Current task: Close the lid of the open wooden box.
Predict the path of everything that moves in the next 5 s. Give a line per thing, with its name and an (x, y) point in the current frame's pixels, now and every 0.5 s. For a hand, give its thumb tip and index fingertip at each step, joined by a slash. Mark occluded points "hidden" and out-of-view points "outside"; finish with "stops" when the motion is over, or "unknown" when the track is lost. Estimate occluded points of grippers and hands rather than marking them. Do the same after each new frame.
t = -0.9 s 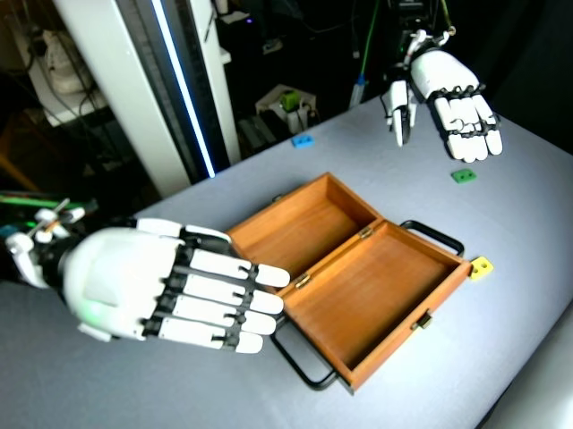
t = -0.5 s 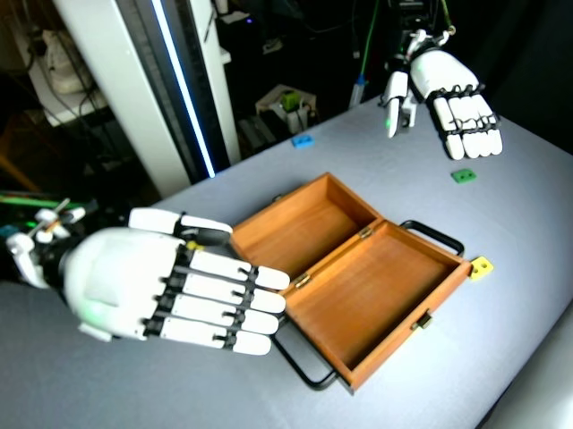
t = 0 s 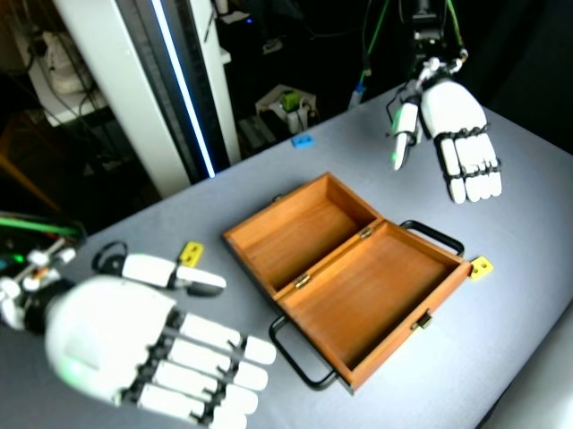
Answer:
wooden box lid with black handles: (373, 301) (373, 301) (373, 301) (373, 301) (371, 302) (369, 282) (358, 241) (337, 205) (314, 189) (310, 189) (306, 190)
left robot hand: (225, 284)/(274, 355) (236, 299)/(285, 365) (248, 314)/(295, 376) (258, 326)/(304, 385) (263, 327)/(307, 386) (268, 314)/(313, 374) (266, 274)/(320, 332) (247, 229)/(307, 276) (230, 197)/(291, 236) (224, 194)/(291, 209) (212, 174)/(278, 187)
right robot hand: (396, 169)/(459, 202) (394, 185)/(455, 220) (393, 201)/(450, 238) (392, 214)/(446, 253) (389, 214)/(445, 253) (390, 206)/(446, 244) (387, 187)/(448, 226) (382, 155)/(444, 204) (372, 131)/(427, 183) (367, 131)/(411, 181) (364, 136)/(408, 182)

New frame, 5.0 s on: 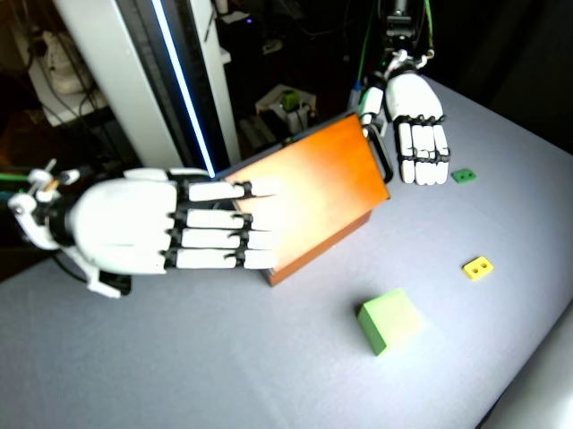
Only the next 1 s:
left robot hand: (212, 174)/(278, 187) (201, 178)/(265, 195) (191, 182)/(251, 203)
right robot hand: (364, 136)/(408, 182) (361, 142)/(403, 183) (358, 149)/(397, 185)

